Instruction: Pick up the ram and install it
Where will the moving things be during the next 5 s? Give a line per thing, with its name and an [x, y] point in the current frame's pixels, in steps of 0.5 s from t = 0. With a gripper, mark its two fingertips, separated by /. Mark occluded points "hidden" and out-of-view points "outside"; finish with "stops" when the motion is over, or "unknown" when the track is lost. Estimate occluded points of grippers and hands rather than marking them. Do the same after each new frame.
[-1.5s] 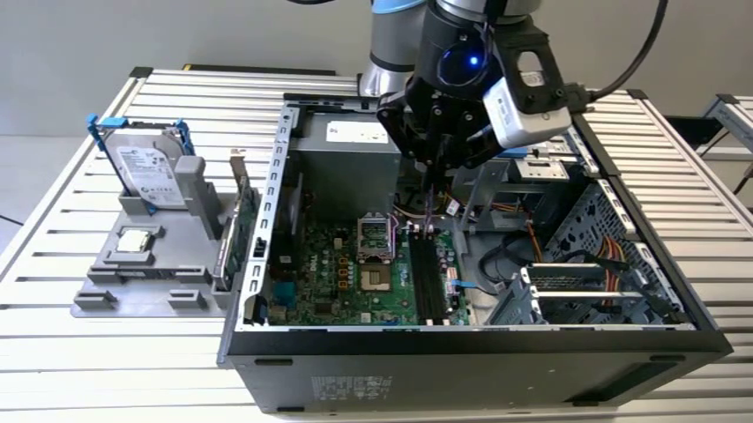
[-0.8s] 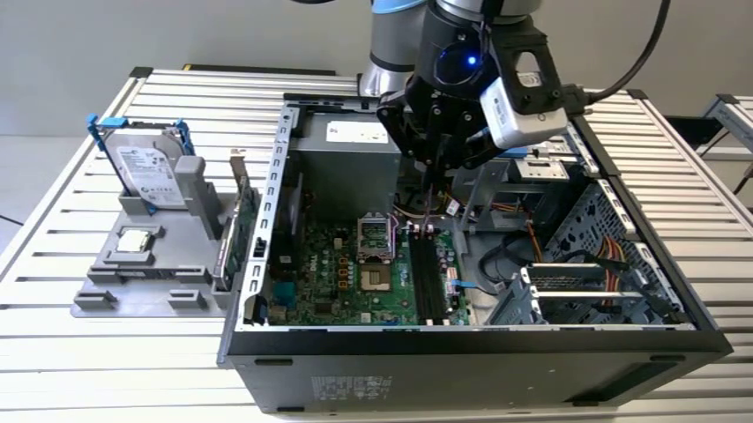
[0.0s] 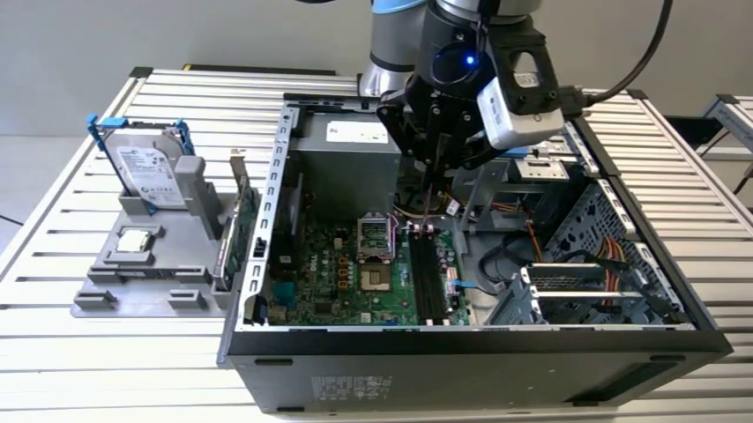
RAM stick: [426, 208] [428, 208] [430, 209] [432, 209] [434, 209] [437, 209] [439, 209] [444, 210] [449, 211] [455, 212] [458, 213]
gripper: [430, 188]/[430, 188] [430, 188]/[430, 188] [430, 188]/[430, 188] [431, 188]/[431, 188] [435, 188]/[435, 188] [440, 188]/[440, 188] [440, 188]/[440, 188] [443, 189]/[443, 189] [448, 190]/[448, 190] [452, 190]/[452, 190] [457, 191]/[457, 191]

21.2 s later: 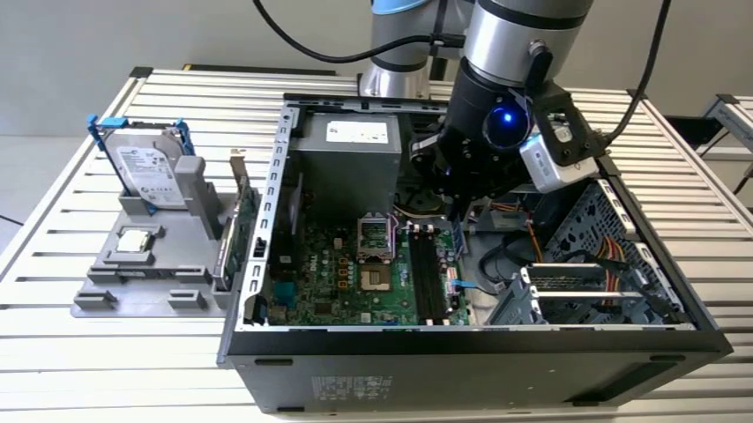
RAM stick: [458, 234] [458, 235] [458, 235] [458, 236] [457, 239] [456, 241] [456, 244] [455, 246] [454, 248] stops
gripper: [454, 216]/[454, 216] [453, 217]/[453, 217] [453, 217]/[453, 217] [454, 218]/[454, 218] [454, 220]/[454, 220] [453, 224]/[453, 224] [452, 226]/[452, 226] [452, 228]/[452, 228] stops

